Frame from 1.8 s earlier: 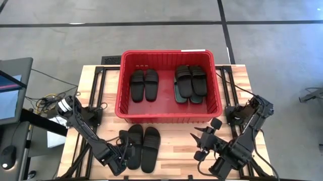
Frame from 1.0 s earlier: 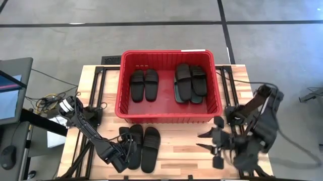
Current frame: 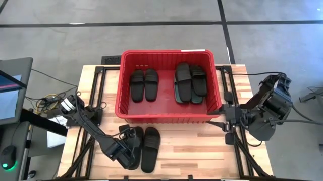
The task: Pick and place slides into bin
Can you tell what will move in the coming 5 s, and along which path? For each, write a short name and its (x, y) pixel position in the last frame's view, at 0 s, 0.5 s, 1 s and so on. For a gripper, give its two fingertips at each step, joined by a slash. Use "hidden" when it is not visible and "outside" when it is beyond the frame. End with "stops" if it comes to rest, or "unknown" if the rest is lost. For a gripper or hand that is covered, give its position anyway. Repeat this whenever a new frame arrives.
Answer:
black slide sandal: (134, 148) (129, 153) (139, 137) (142, 100) (142, 77) (142, 73) (138, 75) (136, 78) (135, 80) stops
robot's left gripper: (136, 139)/(136, 139) (131, 140)/(131, 140) (140, 122)/(140, 122) (145, 86)/(145, 86) (141, 65)/(141, 65) (145, 69)/(145, 69) (142, 71)/(142, 71) (138, 71)/(138, 71) (137, 70)/(137, 70) stops
robot's right gripper: (206, 121)/(206, 115) (207, 117)/(207, 111) (213, 104)/(214, 98) (222, 97)/(222, 91) (246, 106)/(242, 99) (255, 112)/(249, 106) (253, 117)/(247, 111) (252, 115)/(246, 109) (248, 115)/(243, 109) stops

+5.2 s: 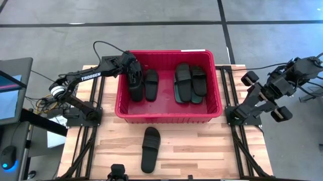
robot's left gripper: (136, 67)/(137, 68) (137, 68)/(137, 69) (135, 70)/(136, 72) (136, 70)/(136, 73) (137, 71)/(137, 74) (137, 73)/(137, 76) (137, 74)/(137, 78) (135, 72)/(135, 76) (136, 69)/(136, 72) stops

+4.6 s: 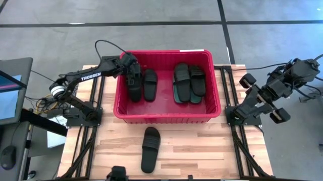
robot's left gripper: (135, 68)/(135, 71) (136, 70)/(136, 70) (137, 68)/(137, 68) (137, 68)/(137, 70) (138, 68)/(138, 73) (136, 70)/(136, 74) (136, 71)/(136, 76) (136, 73)/(136, 78) (133, 73)/(134, 78) stops

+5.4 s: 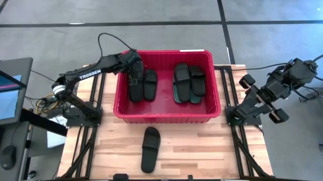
robot's left gripper: (138, 69)/(138, 73) (140, 68)/(141, 72) (141, 79)/(141, 84) (144, 100)/(145, 105) (149, 123)/(151, 128) (150, 131)/(152, 136) (148, 135)/(150, 140) (145, 138)/(146, 143) (144, 142)/(144, 148) (148, 147)/(148, 152) (148, 143)/(149, 147)
robot's right gripper: (243, 116)/(238, 110) (242, 115)/(237, 108) (252, 118)/(246, 111) (256, 124)/(249, 117) (260, 119)/(253, 113) (253, 127)/(246, 121) (243, 136)/(237, 130) (235, 137)/(229, 131) (234, 139)/(228, 133) stops

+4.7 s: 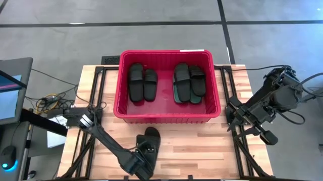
black slide sandal: (150, 149) (151, 151) (151, 153) (154, 153) (159, 140) (161, 110) (160, 86) (158, 73) (156, 71) (154, 75) (151, 79)
robot's left gripper: (148, 146)/(148, 151) (149, 141)/(149, 145) (149, 143)/(149, 143) (153, 144)/(153, 144) (155, 129)/(155, 129) (160, 97)/(160, 97) (157, 75)/(157, 75) (157, 64)/(157, 64) (156, 64)/(156, 64) (153, 67)/(153, 67) (151, 71)/(151, 71)
robot's right gripper: (233, 139)/(227, 132) (232, 139)/(227, 132) (232, 138)/(226, 132) (232, 138)/(226, 132) (232, 138)/(226, 132) (230, 136)/(225, 130) (223, 126)/(219, 120) (218, 115)/(216, 109) (217, 113)/(215, 107) stops

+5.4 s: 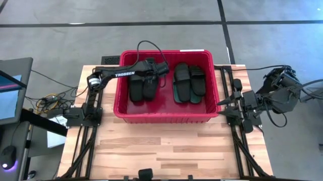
robot's left gripper: (149, 70)/(149, 70) (150, 72)/(150, 72) (150, 70)/(150, 70) (149, 70)/(149, 70) (147, 73)/(147, 73) (146, 75)/(146, 76) stops

